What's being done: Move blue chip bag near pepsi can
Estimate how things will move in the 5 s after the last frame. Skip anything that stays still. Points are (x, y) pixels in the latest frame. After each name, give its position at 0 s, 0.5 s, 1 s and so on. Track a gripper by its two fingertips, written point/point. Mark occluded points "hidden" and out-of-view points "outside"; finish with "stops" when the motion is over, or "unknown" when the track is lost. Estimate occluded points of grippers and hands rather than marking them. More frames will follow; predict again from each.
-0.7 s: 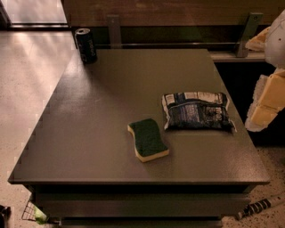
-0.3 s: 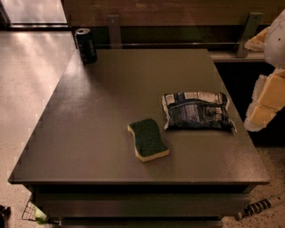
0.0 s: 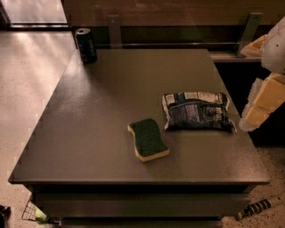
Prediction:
blue chip bag: (198, 111) (198, 111) (198, 111) (197, 112) (195, 113) (197, 108) (198, 102) (199, 89) (187, 59) (167, 35) (148, 27)
robot gripper: (244, 127)/(241, 52) (220, 123)/(223, 61) (200, 126)/(206, 72) (187, 130)/(192, 85) (182, 129)/(184, 99) (183, 121)/(186, 95) (185, 113)/(188, 91) (185, 100)/(189, 79) (175, 70)/(178, 50) (156, 46)/(160, 26) (138, 38)/(142, 20)

